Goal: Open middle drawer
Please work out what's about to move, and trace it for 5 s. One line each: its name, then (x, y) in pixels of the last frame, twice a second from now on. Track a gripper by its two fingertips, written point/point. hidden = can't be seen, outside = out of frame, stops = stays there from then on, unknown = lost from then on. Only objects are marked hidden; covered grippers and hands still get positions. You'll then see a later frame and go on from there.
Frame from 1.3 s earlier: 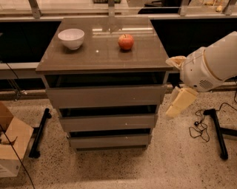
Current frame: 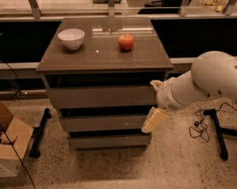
robot gripper: (151, 82)/(144, 131) (148, 91)/(139, 133) (147, 98)/(138, 135) (146, 102)/(134, 137) (144, 106)/(130, 139) (142, 109)/(126, 139) (140, 111)/(124, 138) (137, 110)/(123, 135) (135, 109)/(122, 132) (133, 113)/(124, 130) (131, 121)/(126, 131)

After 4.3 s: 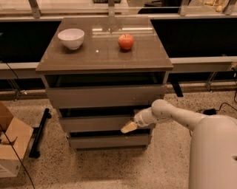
grey drawer: (108, 121) (108, 124) (108, 128) (108, 126) (108, 126) (108, 126) (108, 126) (108, 127) (108, 128) stops
robot gripper: (134, 110)/(122, 131) (132, 118)/(126, 130) (129, 127)/(127, 133) (129, 124)/(127, 130) (133, 121)/(126, 137) (137, 120)/(127, 143) (137, 125)/(130, 140) (135, 130)/(132, 136) (135, 129)/(131, 141) (134, 128)/(129, 145) (137, 129)/(131, 150)

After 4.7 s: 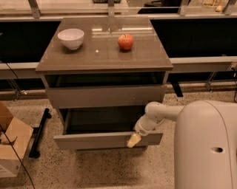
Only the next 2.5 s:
grey drawer: (108, 129) (108, 130) (108, 130) (108, 132) (108, 135) (108, 138)
robot gripper: (134, 128)/(129, 146) (138, 130)/(133, 152) (142, 132)/(137, 157) (144, 136)/(140, 160) (145, 142)/(143, 159) (146, 149)/(145, 159)

